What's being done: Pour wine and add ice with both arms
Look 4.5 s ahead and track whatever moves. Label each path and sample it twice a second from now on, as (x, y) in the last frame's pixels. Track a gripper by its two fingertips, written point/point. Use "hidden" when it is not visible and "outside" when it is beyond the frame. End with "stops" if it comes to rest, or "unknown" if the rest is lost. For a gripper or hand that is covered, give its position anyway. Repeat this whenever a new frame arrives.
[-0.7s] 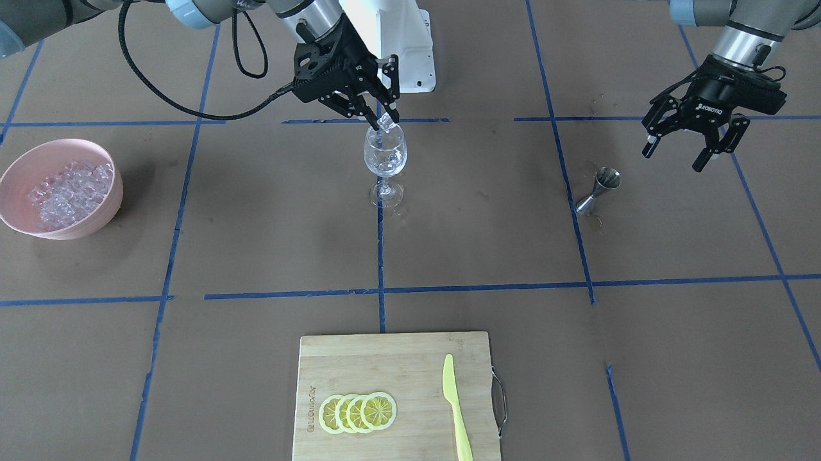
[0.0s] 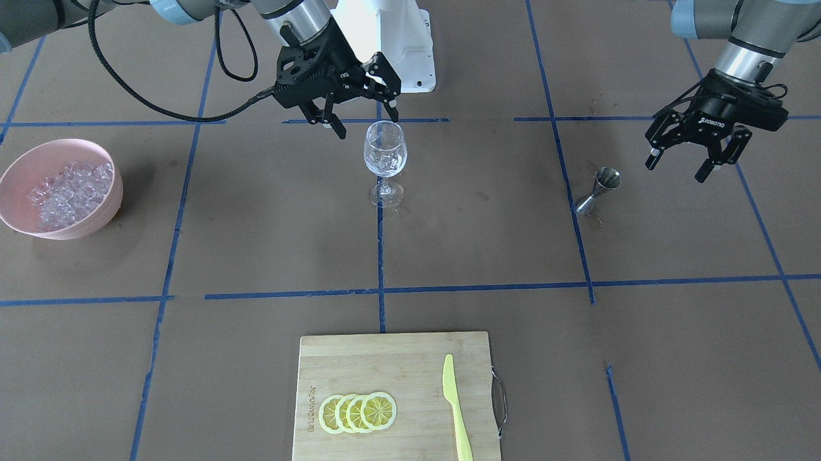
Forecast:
robot's left gripper: (696, 180)/(650, 168) (752, 212)/(697, 200) (804, 237)/(743, 228) outside/(769, 235) outside/(805, 214) outside outside stops
robot's right gripper: (397, 120)/(349, 136) (335, 149)/(282, 161) (226, 187)/(167, 199) (122, 208)/(55, 224) (15, 218)/outside outside outside outside outside outside

